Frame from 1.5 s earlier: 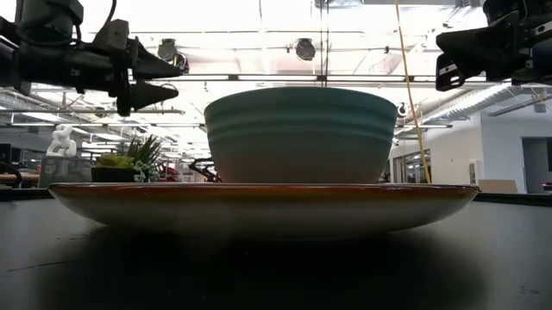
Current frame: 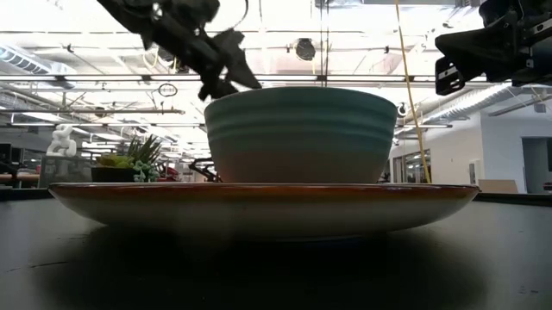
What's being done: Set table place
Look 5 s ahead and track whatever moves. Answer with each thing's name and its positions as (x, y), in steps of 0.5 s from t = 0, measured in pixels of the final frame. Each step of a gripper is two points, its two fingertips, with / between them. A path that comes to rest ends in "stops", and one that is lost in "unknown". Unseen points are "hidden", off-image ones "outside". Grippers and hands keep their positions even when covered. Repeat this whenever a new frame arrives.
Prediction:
left gripper: (261, 88)/(246, 102) (274, 103)/(257, 115) (290, 117)/(273, 126) (302, 135)/(281, 141) (306, 138)/(285, 143) (312, 141)/(292, 147) (316, 164)/(296, 169) (316, 173)/(297, 177) (310, 179)/(295, 181) (309, 180)/(298, 181) (308, 180)/(300, 182)
right gripper: (435, 40)/(436, 46) (435, 36)/(436, 42) (435, 38)/(436, 44) (435, 38)/(436, 44) (435, 35)/(436, 41) (435, 33)/(436, 39) (435, 33)/(436, 39) (435, 32)/(436, 38) stops

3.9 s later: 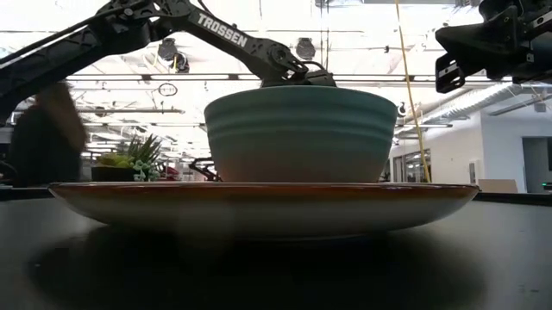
left gripper: (310, 179)/(295, 181) (309, 180)/(297, 181) (308, 180)/(300, 181) (307, 181)/(302, 182) (307, 181)/(302, 182) (307, 181)/(302, 182) (307, 181)/(302, 182) (308, 181)/(302, 182) (310, 180)/(305, 181) (315, 178)/(310, 180) (319, 177)/(313, 179)

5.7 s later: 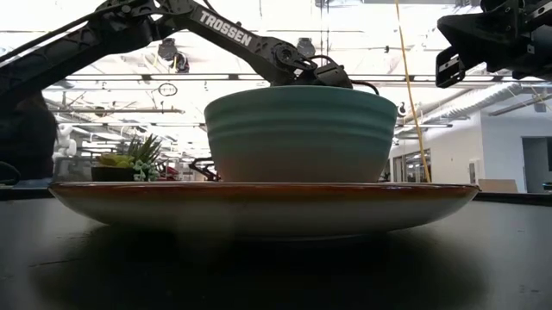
left gripper: (323, 176)/(317, 177) (323, 176)/(317, 177) (322, 176)/(317, 177) (320, 176)/(315, 178) (317, 176)/(312, 178) (314, 177)/(309, 178) (303, 179)/(298, 180) (298, 178)/(293, 179) (298, 177)/(293, 178) (299, 171)/(293, 172) (292, 172)/(287, 173)
right gripper: (437, 20)/(437, 26) (437, 19)/(437, 25) (437, 20)/(437, 26) (437, 23)/(437, 29) (436, 27)/(437, 33) (436, 30)/(436, 36) (436, 36)/(436, 42) (436, 35)/(436, 41) (436, 29)/(436, 35) stops

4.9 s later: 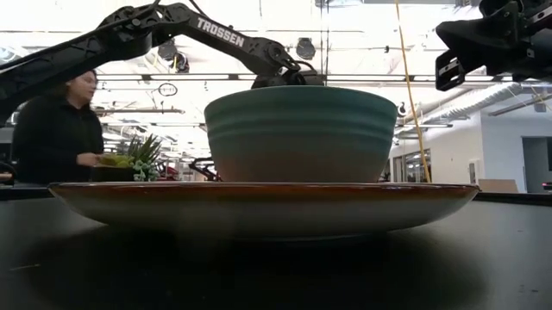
left gripper: (289, 172)/(284, 173) (305, 169)/(300, 171) (299, 175)/(294, 176) (300, 179)/(290, 180) (316, 171)/(298, 174) (338, 145)/(320, 152) (352, 123)/(335, 133) outside outside outside outside

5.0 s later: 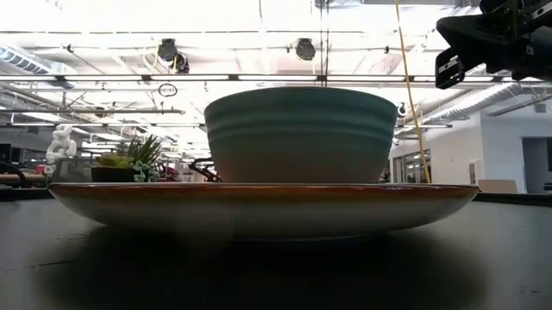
left gripper: outside outside (182, 59)/(181, 62) (165, 85)/(164, 89) (168, 90)/(167, 94) (170, 93)/(169, 97) (170, 95)/(169, 98) (169, 97)/(168, 100) (169, 98)/(168, 102) (168, 104)/(167, 108) (167, 108)/(167, 111)
right gripper: (436, 22)/(436, 28) (435, 34)/(436, 40) (435, 37)/(435, 43) (426, 40)/(427, 46) (388, 63)/(390, 68) (353, 86)/(356, 90) (323, 110)/(328, 113) (312, 124)/(320, 128) (302, 127)/(315, 133) (316, 162)/(331, 165) (314, 160)/(330, 163)

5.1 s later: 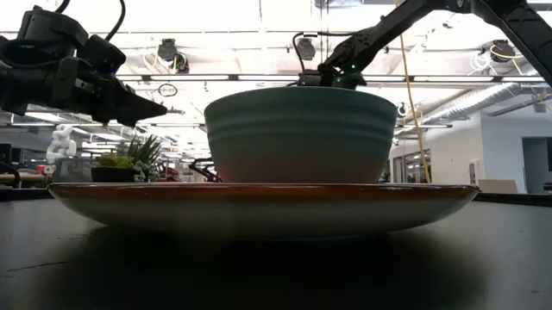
right gripper: (314, 160)/(329, 163) (314, 157)/(329, 159) (310, 157)/(326, 159) (312, 162)/(328, 165) (313, 169)/(328, 172) (311, 176)/(326, 178) (312, 183)/(323, 184) (314, 183)/(320, 184) (315, 183)/(319, 184) (314, 172)/(318, 172) (312, 155)/(317, 156)

